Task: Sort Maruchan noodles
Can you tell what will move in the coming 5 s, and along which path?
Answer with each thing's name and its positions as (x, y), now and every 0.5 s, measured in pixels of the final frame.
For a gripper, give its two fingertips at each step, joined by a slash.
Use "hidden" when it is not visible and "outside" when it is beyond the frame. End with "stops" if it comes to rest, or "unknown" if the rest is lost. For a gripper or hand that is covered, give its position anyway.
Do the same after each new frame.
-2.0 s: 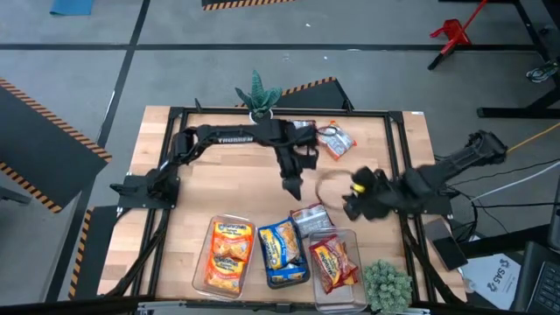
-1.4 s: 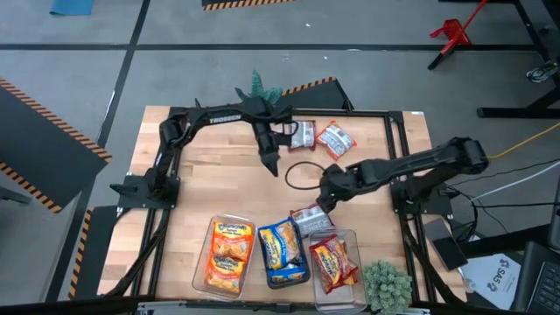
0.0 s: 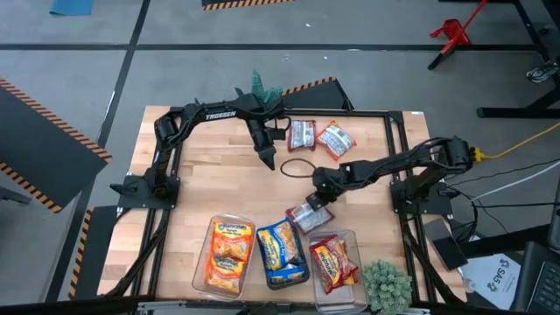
dark red noodle packet: (310, 216) (309, 192) (308, 191) (307, 190) (307, 190) (310, 191) (309, 194) (311, 192) (320, 194) (329, 196) (333, 234)
robot's left gripper: (272, 166)/(274, 170) (284, 165)/(284, 166) (299, 161)/(296, 163) (306, 163)/(302, 168) (307, 179)/(303, 183) (311, 185)/(308, 189) (311, 191)/(308, 193) (311, 182)/(310, 184) (315, 177)/(315, 181) (327, 188)/(328, 195) (332, 229)/(334, 237)
robot's right gripper: (315, 203)/(316, 203) (314, 181)/(314, 181) (317, 174)/(317, 174) (313, 176)/(313, 176) (308, 173)/(308, 173) (307, 172)/(307, 172) (305, 172)/(305, 172) (312, 173)/(313, 171) (356, 173)/(358, 168) (372, 164)/(375, 158) (372, 163)/(376, 158)

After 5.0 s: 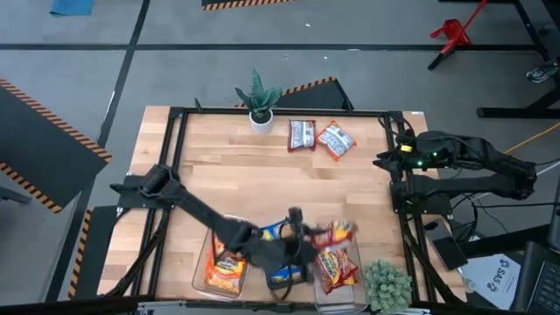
dark red noodle packet: (333, 234) (350, 280) (341, 287) (339, 287) (341, 288) (344, 288) (342, 290) (339, 289) stops
robot's left gripper: (332, 229)/(334, 237) (350, 278)/(351, 287) (341, 287)/(342, 294) (338, 287)/(339, 295) (337, 290)/(339, 298) (339, 289)/(341, 298) (341, 270)/(343, 279) (334, 222)/(336, 231) (281, 151)/(283, 161) (279, 133)/(282, 142) (279, 132)/(282, 141)
robot's right gripper: (372, 163)/(376, 158) (374, 163)/(378, 158) (377, 165)/(382, 160) (378, 162)/(382, 157) (378, 161)/(383, 155) (378, 161)/(383, 155) (378, 160)/(383, 153) (353, 157)/(363, 144) (344, 139)/(357, 133) stops

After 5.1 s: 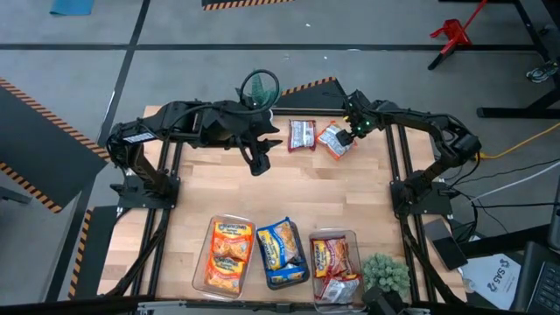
robot's left gripper: (279, 132)/(282, 141) (279, 132)/(282, 141) (278, 132)/(281, 141) (276, 136)/(278, 146) (275, 136)/(278, 145) (274, 137)/(277, 146) (274, 137)/(276, 147) (273, 145)/(275, 155) (276, 133)/(279, 143) (309, 122)/(310, 129) (313, 128)/(317, 132)
robot's right gripper: (343, 140)/(354, 134) (346, 142)/(351, 139) (348, 135)/(348, 135) (339, 127)/(345, 121) (341, 141)/(353, 129) (341, 141)/(350, 130) (341, 134)/(349, 127) (349, 154)/(360, 151) (346, 145)/(357, 149) (342, 146)/(353, 151) (339, 146)/(351, 150)

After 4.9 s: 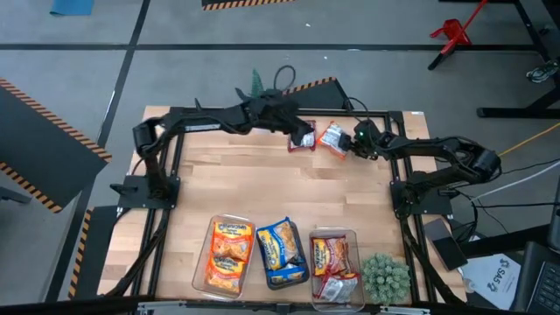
orange noodle packet: (335, 139) (335, 139) (336, 139) (337, 139) (337, 139) (337, 143) (329, 152) (312, 167) (278, 200) (244, 234) (223, 259)
robot's left gripper: (312, 126)/(315, 130) (322, 128)/(326, 132) (326, 125)/(330, 129) (325, 133)/(330, 136) (327, 139)/(331, 143) (334, 151)/(337, 154) (327, 152)/(329, 157) (301, 154)/(303, 161) (295, 171)/(298, 178) (265, 163)/(265, 170) (242, 171)/(240, 180)
robot's right gripper: (340, 145)/(351, 150) (338, 149)/(350, 151) (337, 150)/(349, 152) (337, 152)/(348, 153) (340, 156)/(344, 156) (341, 156)/(341, 156) (333, 157)/(333, 157) (320, 166)/(320, 166) (289, 203)/(289, 203) (256, 238)/(256, 238) (233, 267)/(233, 267)

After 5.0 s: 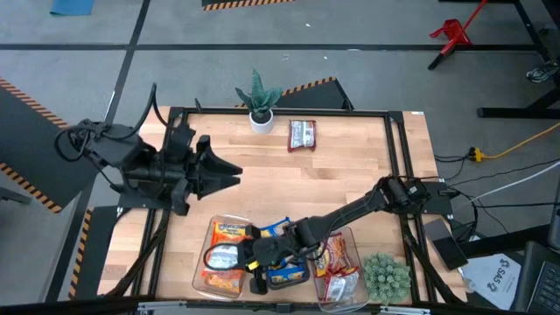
orange noodle packet: (223, 259) (220, 267) (223, 271) stops
robot's left gripper: (242, 171)/(240, 180) (235, 182)/(233, 191) (234, 180)/(233, 190) (232, 181)/(233, 190) (229, 230)/(231, 237) (234, 263)/(238, 269) (234, 262)/(238, 269) (252, 213)/(255, 219) (273, 140)/(279, 146) (285, 141)/(294, 144) (287, 142)/(296, 142)
robot's right gripper: (233, 267)/(233, 267) (231, 273)/(231, 273) (238, 280)/(238, 278) (245, 278)/(241, 264) (293, 254)/(291, 241) (308, 239)/(309, 226) (308, 236)/(309, 223) (312, 182)/(319, 171) (330, 102)/(345, 90) (326, 112)/(340, 104) (313, 123)/(327, 121)

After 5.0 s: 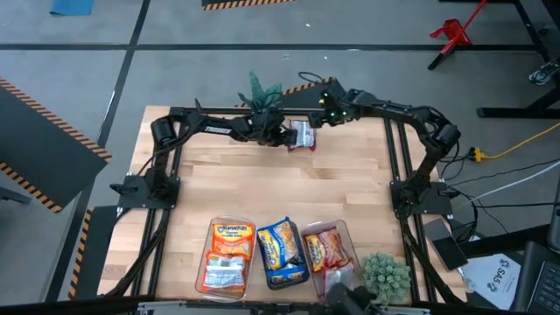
dark red noodle packet: (302, 135) (302, 135) (302, 135) (302, 134) (303, 134) (300, 141) (294, 160) (290, 175) (292, 173) stops
robot's left gripper: (287, 142)/(296, 142) (287, 143)/(296, 142) (288, 154)/(296, 155) (265, 160)/(273, 164) (248, 148)/(256, 156) (249, 147)/(256, 155) (264, 159)/(270, 164) (267, 171)/(274, 173) (276, 173)/(284, 174) (280, 175)/(288, 176) (283, 172)/(287, 172)
robot's right gripper: (313, 123)/(327, 121) (310, 129)/(324, 127) (304, 141)/(317, 137) (298, 140)/(312, 138) (296, 142)/(310, 141) (304, 150)/(305, 150) (298, 175)/(298, 175) (294, 189)/(294, 189) (291, 190)/(291, 190) (286, 191)/(286, 191) (297, 184)/(297, 184)

